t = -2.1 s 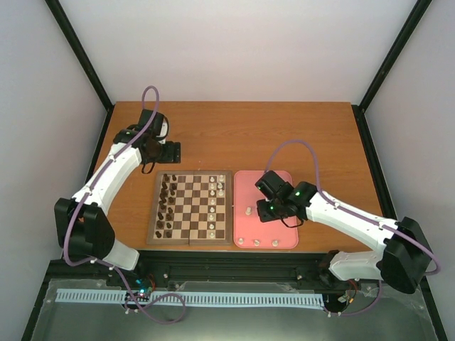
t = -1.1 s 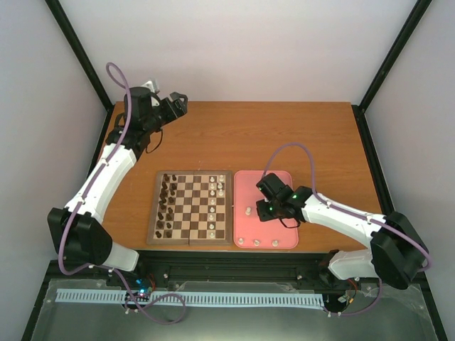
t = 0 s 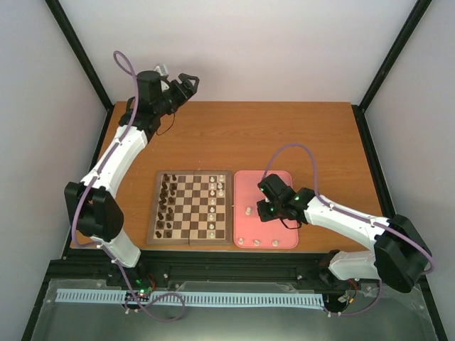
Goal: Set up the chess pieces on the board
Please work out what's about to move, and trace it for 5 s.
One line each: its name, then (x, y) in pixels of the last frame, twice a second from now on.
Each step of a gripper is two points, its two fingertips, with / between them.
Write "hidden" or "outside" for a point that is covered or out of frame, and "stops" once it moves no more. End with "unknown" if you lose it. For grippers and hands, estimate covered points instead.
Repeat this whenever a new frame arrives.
robot's left gripper: (185, 94)/(199, 80) (181, 99)/(198, 86) (164, 119)/(186, 110) (151, 149)/(176, 142) (149, 154)/(174, 149) (148, 155)/(173, 151) (148, 157)/(173, 152) (148, 157)/(173, 153) (148, 157)/(173, 153) (149, 158)/(174, 153) (152, 160)/(176, 156)
robot's right gripper: (262, 210)/(264, 209) (261, 206)/(263, 206) (247, 188)/(249, 188) (231, 195)/(233, 194) (224, 197)/(226, 196) (220, 200)/(222, 199) (219, 200)/(223, 198) (217, 202)/(222, 199) (215, 200)/(223, 195) (233, 196)/(244, 190) (243, 209)/(253, 204)

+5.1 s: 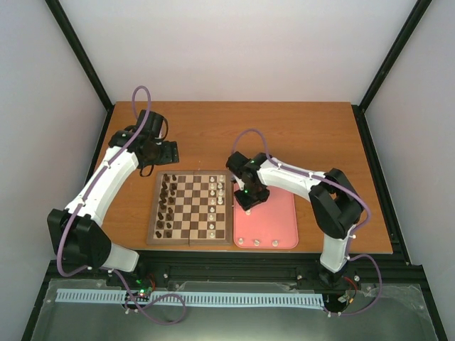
tall white chess piece: (248, 211) (242, 207) (231, 199) (225, 206) (223, 206) stops
robot's right gripper: (244, 209)/(253, 204) (247, 209)/(249, 208) (231, 196)/(233, 195) (223, 205)/(225, 204) (221, 205)/(222, 204) (217, 205)/(219, 204) (216, 207)/(220, 204) (214, 208)/(223, 203) (228, 205)/(242, 198) (248, 230)/(261, 224) (264, 234)/(277, 231)

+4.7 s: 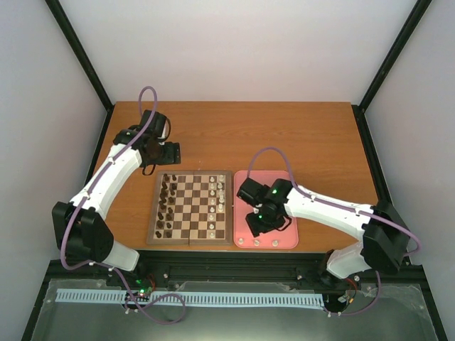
white chess bishop: (275, 243) (275, 243) (275, 243) hidden hidden hidden hidden hidden hidden (221, 218) hidden
robot's right gripper: (253, 232)/(267, 227) (270, 238)/(283, 236) (272, 242)/(281, 241) (274, 244)/(279, 243) (269, 227)/(270, 227) (233, 219)/(234, 218) (221, 215)/(222, 214) (220, 219)/(222, 218) (218, 220)/(224, 218) (216, 216)/(224, 213) (229, 224)/(229, 224)

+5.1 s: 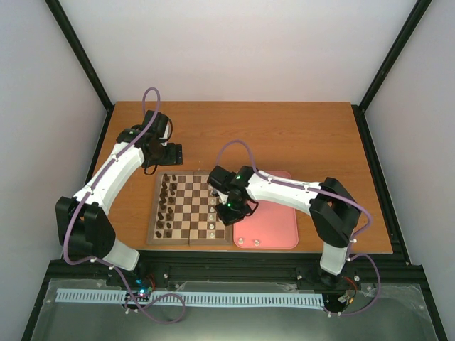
robot's right gripper: (227, 224)/(227, 224) (224, 224)/(224, 223) (223, 221)/(223, 221) (226, 223)/(234, 220) (250, 242)/(263, 237) (252, 243)/(261, 240) (257, 243)/(258, 242) (235, 220)/(237, 220) (225, 223)/(227, 223) (221, 227)/(222, 226) (218, 225)/(221, 224)

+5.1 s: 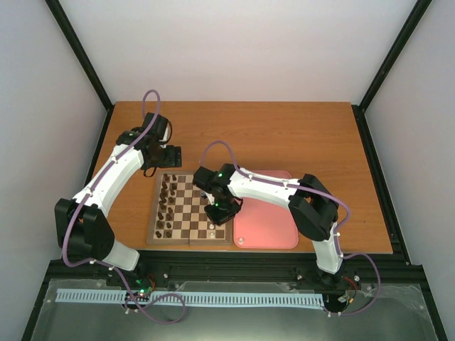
white chess rook: (241, 241) (241, 241) (241, 241) (241, 241) (241, 241) (241, 241) (241, 241) (234, 232) (223, 233) stops
robot's right gripper: (218, 225)/(221, 224) (219, 225)/(221, 224) (220, 226)/(222, 225) (217, 226)/(226, 222) (237, 242)/(250, 235) (237, 242)/(246, 237) (240, 239)/(243, 238) (233, 229)/(235, 228) (220, 232)/(222, 231) stops

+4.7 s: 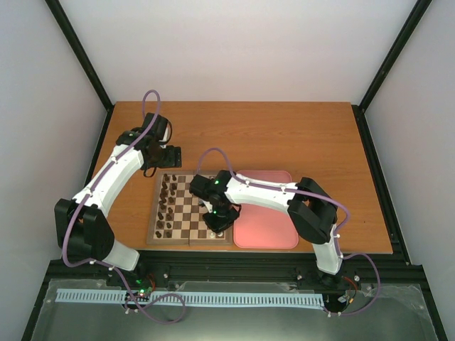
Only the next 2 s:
robot's left gripper: (155, 163)/(179, 162) (155, 163)/(179, 162) (155, 163)/(179, 162) (155, 163)/(179, 161) (151, 149)/(176, 147)
robot's right gripper: (218, 233)/(220, 232) (217, 234)/(220, 232) (214, 233)/(220, 229) (214, 222)/(239, 209) (245, 182)/(272, 177)

